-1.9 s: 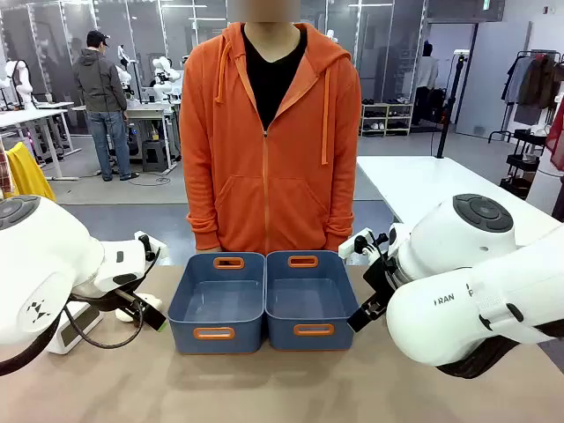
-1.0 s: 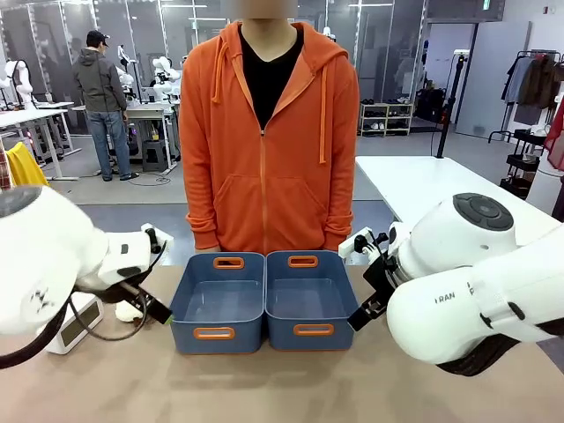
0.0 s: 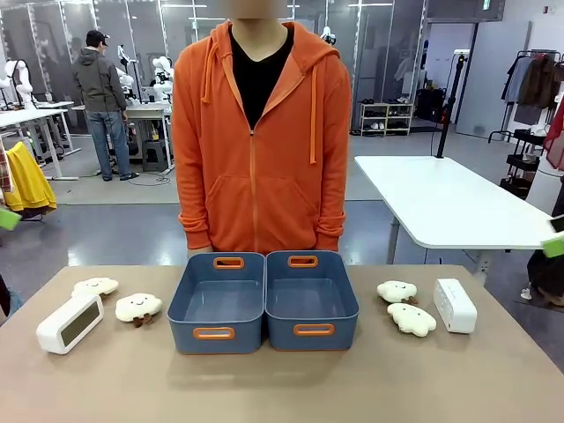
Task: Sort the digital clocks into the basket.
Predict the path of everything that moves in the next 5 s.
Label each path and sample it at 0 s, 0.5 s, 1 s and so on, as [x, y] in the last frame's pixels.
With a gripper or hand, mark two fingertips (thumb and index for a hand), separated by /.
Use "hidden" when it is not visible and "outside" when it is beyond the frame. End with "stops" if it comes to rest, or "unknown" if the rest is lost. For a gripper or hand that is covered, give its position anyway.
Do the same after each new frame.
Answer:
white cloud plush toy: [138, 308] [144, 305] [150, 301] [156, 298] [168, 261] [293, 241] [319, 301] stops
hand on the left: [210, 261]/[203, 269] [198, 269]/[188, 281] [187, 277]/[174, 293] [175, 285]/[159, 306] [178, 254]/[165, 267] [297, 224]/[306, 243] [337, 306]/[318, 316] [278, 282]/[266, 292] [219, 259]/[213, 268] [240, 258]/[234, 265] [257, 256]/[250, 262]
hand on the right: outside outside outside [329, 259]/[335, 267] [339, 269]/[345, 277] [347, 260]/[352, 265] [330, 245]/[335, 251] [334, 246]/[338, 252] [337, 247]/[342, 253] [348, 254]/[353, 260] [357, 261]/[365, 268]
robot's left gripper: [15, 226]/[4, 216] outside stops
robot's right gripper: [550, 228]/[542, 248] outside/[562, 251] outside outside outside outside outside outside/[545, 243] [531, 261]/[481, 263] [489, 285]/[444, 282] [476, 301]/[435, 296]

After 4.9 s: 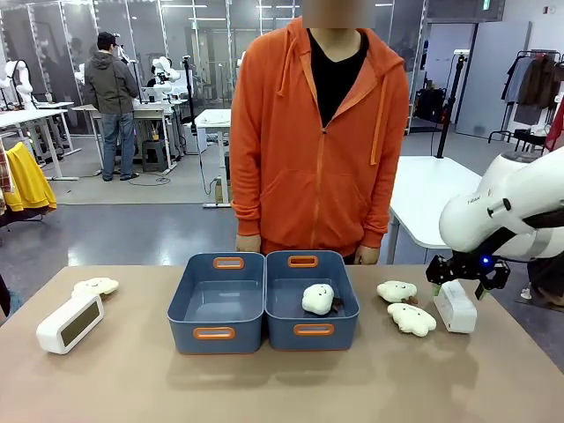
white digital clock: [455, 305] [456, 305] [457, 304] [509, 283] [561, 262] hidden hidden [535, 216] [374, 211] [269, 221] [227, 279]
white cloud plush toy: [412, 318] [412, 318] [412, 318] [407, 308] [382, 298] [301, 298] [295, 300] stops
hand on the left: [257, 256]/[250, 263] [254, 253]/[247, 259] [251, 250]/[245, 256] [243, 248]/[236, 253] [235, 247]/[228, 252] [232, 250]/[225, 256] [225, 253]/[218, 260] [217, 259]/[211, 266] outside [197, 265]/[189, 275] [218, 256]/[211, 265]
hand on the right: [357, 260]/[362, 266] [358, 266]/[374, 278] [359, 272]/[385, 289] [374, 280]/[397, 299] [366, 288]/[383, 304] [278, 289]/[289, 298] [286, 267]/[287, 287] [321, 238]/[325, 245] outside [323, 246]/[329, 251] [340, 262]/[345, 267]
robot's right gripper: [476, 299]/[435, 293] [476, 317]/[437, 312] [470, 318]/[445, 315] [492, 304]/[467, 298] outside outside outside outside [393, 218]/[386, 233] [285, 229]/[274, 243] [245, 278]/[231, 294]

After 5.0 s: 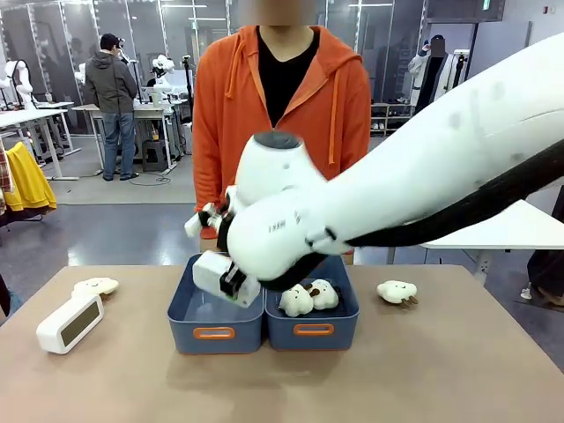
white digital clock: [227, 279] [223, 291] [220, 302] [219, 309] stops
white cloud plush toy: [95, 288] [95, 288] [95, 288] [95, 288] [95, 288] [95, 288] [106, 285] [125, 280] [184, 276] [254, 273] [309, 273]
hand on the left: [218, 256]/[211, 265] [212, 253]/[204, 262] [205, 250]/[198, 258] [188, 249]/[179, 258] [155, 252]/[143, 262] [121, 255]/[107, 265] [121, 264]/[104, 275] [143, 276]/[123, 289] [202, 275]/[185, 287] [271, 271]/[257, 282] [327, 272]/[316, 282]
robot's left gripper: outside outside outside outside outside outside outside outside outside [1, 221]/outside [46, 296]/[11, 283]
robot's right gripper: [245, 278]/[231, 294] [233, 301]/[220, 317] [238, 292]/[217, 316] [238, 292]/[215, 317] [238, 292]/[215, 317] [266, 266]/[244, 286] [350, 256]/[328, 261] [449, 252]/[428, 247] [489, 246]/[467, 236] [480, 246]/[457, 238] [480, 246]/[458, 238]

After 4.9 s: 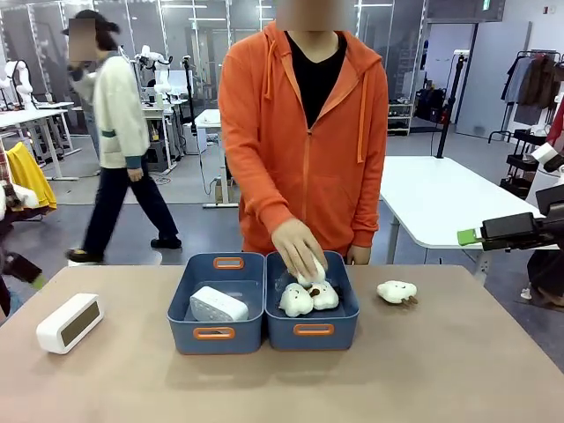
white digital clock: [70, 323] [70, 323] [70, 323] [70, 322] [80, 308] [134, 274] [184, 288] [201, 293] [199, 295] stops
white cloud plush toy: [309, 270] [309, 285] stops
white cloud plush toy: [397, 292] [397, 292] [397, 292] [397, 292] [397, 292] [397, 292] [397, 292] [397, 292] [394, 293] [368, 287] [307, 272]
hand on the left: [326, 268]/[316, 278] [330, 288]/[316, 300] [264, 280]/[252, 291] [196, 269]/[188, 278] outside [249, 254]/[242, 261] [260, 249]/[253, 256] [259, 248]/[251, 255] [249, 249]/[242, 256] [240, 249]/[233, 256] [238, 249]/[231, 256]
hand on the right: [348, 260]/[354, 266] [349, 258]/[355, 265] [342, 254]/[348, 262] [335, 251]/[342, 260] [340, 254]/[348, 263] [354, 261]/[360, 266] [354, 262]/[360, 268] [362, 249]/[366, 258] [372, 262]/[381, 279] [351, 281]/[366, 301] [290, 274]/[305, 286]
robot's left gripper: [38, 283]/[4, 267] [66, 314]/[32, 305] [82, 322]/[48, 316] [77, 338]/[51, 335] [79, 323]/[62, 320] [136, 288]/[121, 285] [202, 303]/[184, 302] [213, 304]/[189, 302] [215, 295]/[184, 293] [216, 301]/[184, 299] [211, 290]/[181, 288]

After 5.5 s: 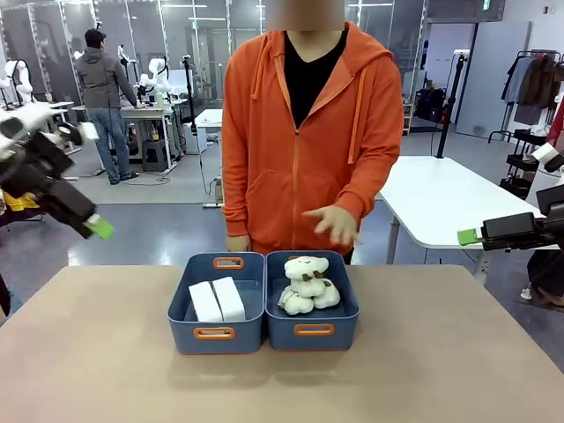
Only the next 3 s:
white cloud plush toy: [306, 268] [294, 268] stops
hand on the left: [249, 250]/[242, 257] outside [231, 255]/[226, 265] [232, 256]/[225, 265] [252, 252]/[245, 261] [242, 253]/[235, 262] [225, 255]/[218, 263]
hand on the right: [303, 214]/[317, 232] [365, 221]/[372, 234] [344, 245]/[348, 254] [338, 261]/[345, 268] [350, 266]/[356, 273] [343, 265]/[349, 272] [326, 262]/[332, 269]
robot's left gripper: [114, 239]/[98, 238] [17, 222]/[20, 216] [8, 224]/[12, 218] stops

